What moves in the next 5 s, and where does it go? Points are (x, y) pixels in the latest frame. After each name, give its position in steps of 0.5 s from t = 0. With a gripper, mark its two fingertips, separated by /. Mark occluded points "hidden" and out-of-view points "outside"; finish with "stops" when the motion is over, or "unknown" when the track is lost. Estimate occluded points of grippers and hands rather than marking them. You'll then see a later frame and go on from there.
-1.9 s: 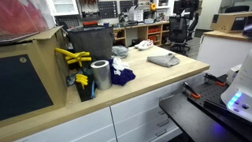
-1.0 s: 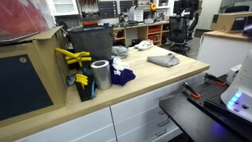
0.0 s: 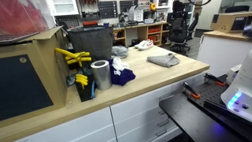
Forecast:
gripper: (181, 27)/(171, 29) (174, 34)/(166, 36) (168, 40)/(160, 42) (164, 46)/(160, 48) (163, 51)/(163, 51) (162, 54)/(162, 54) (156, 56)/(156, 56) (153, 60)/(153, 60) (154, 57)/(154, 57) (154, 51)/(153, 51) (153, 40)/(148, 42)

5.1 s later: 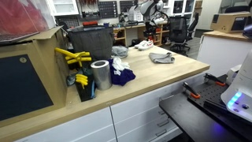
gripper: (153, 39)/(148, 41) (152, 34)/(144, 36) (152, 38)/(144, 41) (155, 40)/(147, 43) (155, 41)/(147, 43) (158, 43)/(150, 45) (162, 47)/(154, 50) (168, 52)/(159, 55) (170, 51)/(162, 55) (172, 53)/(164, 57) (173, 55)/(167, 58)

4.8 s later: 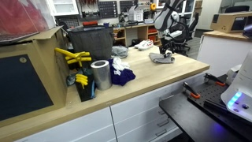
gripper: (173, 54)/(166, 57) (172, 57)/(168, 59) (169, 58)/(169, 58) (168, 51)/(165, 53) (169, 50)/(163, 53) (171, 53)/(164, 56) (170, 53)/(164, 56) (169, 55)/(164, 58) (166, 57)/(166, 58) (165, 54)/(165, 54) (159, 49)/(158, 49)

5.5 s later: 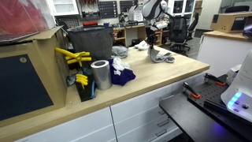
grey cloth: (159, 56) (159, 56) (157, 57) (151, 59) stops
gripper: (152, 49)/(152, 49) (147, 49)/(146, 49) (142, 50)/(141, 50) (137, 50)/(133, 49) (146, 47)/(137, 47) (159, 47)/(149, 48) (166, 49)/(156, 51) (171, 51)/(161, 54) (171, 52)/(161, 55) (168, 55)/(164, 56) (164, 54)/(164, 54)

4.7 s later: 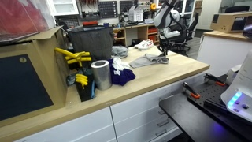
grey cloth: (150, 60) (150, 60) (151, 59) (153, 57) (153, 57) (152, 56) (153, 56) (152, 57) stops
gripper: (167, 55)/(164, 56) (164, 54)/(164, 54) (168, 51)/(168, 51) (175, 44)/(175, 44) (172, 42)/(172, 43) (167, 40)/(167, 40) (171, 36)/(171, 36) (171, 32)/(170, 34) (169, 30)/(166, 35) (166, 37)/(160, 42) (165, 46)/(160, 48)

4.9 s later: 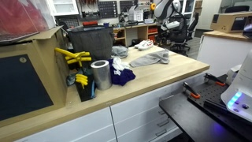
grey cloth: (152, 58) (152, 58) (151, 59) (151, 59) (151, 59) (155, 62) (160, 64) stops
gripper: (165, 45)/(160, 47) (164, 52)/(163, 52) (164, 57)/(164, 57) (164, 59)/(164, 60) (165, 62)/(165, 62) (169, 64)/(169, 64) (178, 70)/(178, 70) (177, 62)/(173, 64) (178, 53)/(170, 58) (181, 55)/(173, 59) (184, 62)/(175, 67)

